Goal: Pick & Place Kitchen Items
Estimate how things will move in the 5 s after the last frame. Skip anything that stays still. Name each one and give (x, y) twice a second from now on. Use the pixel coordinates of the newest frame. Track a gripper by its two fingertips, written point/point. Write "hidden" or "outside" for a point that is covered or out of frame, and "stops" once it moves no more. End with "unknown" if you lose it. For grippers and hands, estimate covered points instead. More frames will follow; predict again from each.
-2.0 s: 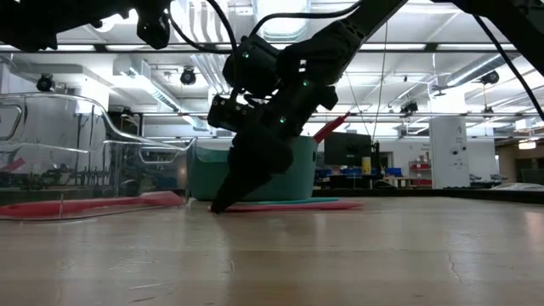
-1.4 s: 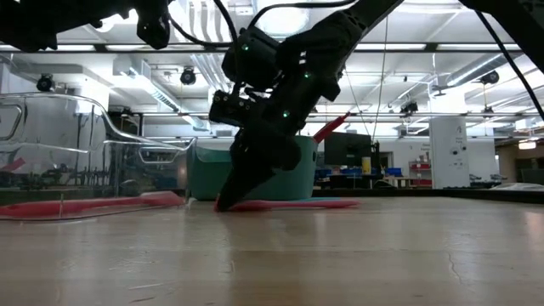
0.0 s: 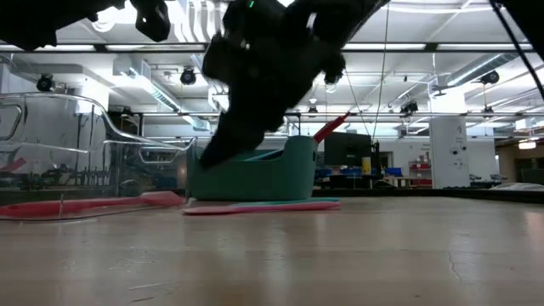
pink silicone spatula: (262, 208) (262, 208) (262, 208) (266, 206) (275, 206) (285, 207) (291, 207) stops
robot's right gripper: (206, 148)/(203, 155) (188, 198)/(188, 196) (203, 233)/(202, 228) (204, 232)/(204, 231) (222, 153)/(222, 154) (216, 131)/(216, 132) (218, 211)/(216, 207) (223, 218)/(225, 212) (230, 242)/(229, 238) (224, 216)/(224, 216) (247, 195)/(248, 194)

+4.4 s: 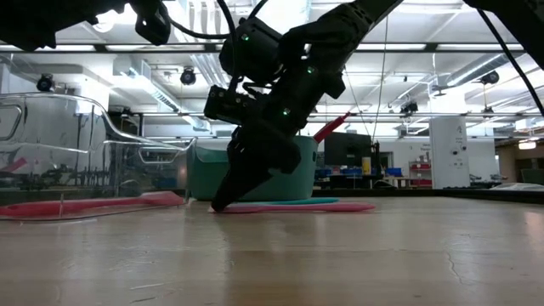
pink silicone spatula: (292, 207) (293, 207) (294, 207) (294, 200) (293, 165) (292, 74) (273, 15) (264, 3) (249, 6) (198, 28) (146, 50)
robot's left gripper: outside outside outside outside outside outside (222, 6)/outside (258, 8)/outside (266, 5)/outside (256, 15)/(256, 12) (160, 46)/(160, 42)
robot's right gripper: (225, 230)/(225, 230) (246, 188)/(246, 188) (241, 216)/(245, 214) (239, 258)/(240, 254) (239, 195)/(238, 195) (233, 48)/(232, 52) outside outside outside outside outside

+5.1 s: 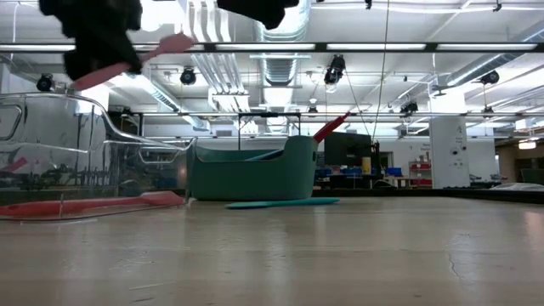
pink silicone spatula: (132, 63) (82, 122) (71, 196) (71, 207) stops
teal silicone spatula: (282, 203) (282, 203) (282, 203) (282, 203) (282, 203) (284, 202) (298, 196) (286, 97) (253, 7) (227, 13) (213, 16)
robot's left gripper: (141, 62)/(141, 59) (94, 122)/(96, 118) (100, 129)/(105, 119) (188, 13)/outside outside outside outside (198, 4)/outside (217, 16)/(213, 0) (232, 14)/outside (230, 1)/outside
robot's right gripper: outside/(219, 4) (208, 44)/(208, 58) (209, 79)/(209, 87) (223, 153)/(220, 152) (241, 206)/(238, 198) (247, 222)/(243, 218) (243, 211)/(242, 210) (232, 87)/(232, 87) outside outside outside

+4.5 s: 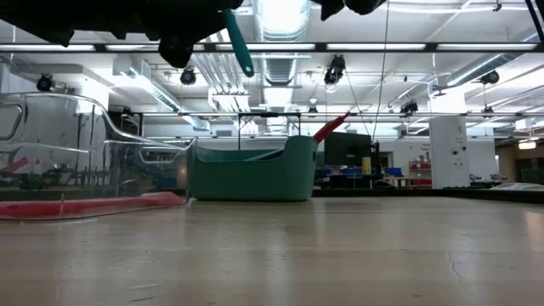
teal silicone spatula: (227, 13) (213, 16) (198, 19) (128, 45) (85, 116) (82, 196) stops
robot's left gripper: (232, 14)/outside (230, 1)/outside (211, 1)/outside (137, 39)/(137, 36) (100, 109)/(102, 104) (155, 71)/(155, 59) outside (145, 12)/(145, 11) (108, 18)/(108, 18) (109, 40)/(109, 40) (112, 41)/(110, 40)
robot's right gripper: outside outside outside outside outside/(192, 12) outside/(194, 12) outside outside (341, 17)/(341, 17) (410, 21)/(410, 22) (449, 32)/(449, 32)

